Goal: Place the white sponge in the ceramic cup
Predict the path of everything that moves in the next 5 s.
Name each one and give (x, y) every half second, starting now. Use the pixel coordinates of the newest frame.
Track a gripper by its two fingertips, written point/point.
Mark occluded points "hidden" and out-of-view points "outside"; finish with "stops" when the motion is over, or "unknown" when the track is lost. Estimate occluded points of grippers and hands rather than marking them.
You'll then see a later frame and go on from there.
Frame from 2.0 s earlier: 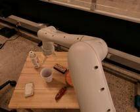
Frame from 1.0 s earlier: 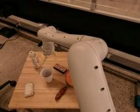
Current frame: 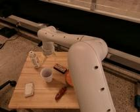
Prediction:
robot's right gripper: (43, 65)/(54, 58) (43, 65)/(54, 58) (40, 66)/(51, 59) (27, 76)/(39, 66) (19, 85)/(32, 74) (20, 87)/(32, 76) (20, 88)/(33, 76) (23, 94)/(35, 82) (21, 97)/(34, 86) (19, 98)/(32, 86) (19, 99)/(32, 87)

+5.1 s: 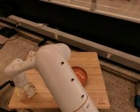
white sponge: (30, 91) (27, 96) (25, 95) (25, 90) (28, 81) (34, 74) (38, 71) (44, 70) stops
robot's right gripper: (19, 98)/(31, 88) (22, 95)/(25, 91) (22, 93)/(23, 92) (22, 88)/(23, 87) (27, 78)/(28, 77) (32, 70)/(33, 69) (38, 67)/(39, 66) (45, 66)/(46, 65) (46, 66)/(47, 65) (45, 66)/(46, 65) (40, 69)/(49, 65)

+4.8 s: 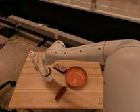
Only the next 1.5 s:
white sponge: (44, 70) (46, 71) (48, 72) (49, 72)
white cup: (46, 75) (47, 74) (49, 74) (49, 74)
robot's right gripper: (41, 67)/(48, 64) (38, 72)/(52, 66) (40, 73)/(54, 67) (40, 73)/(54, 67)

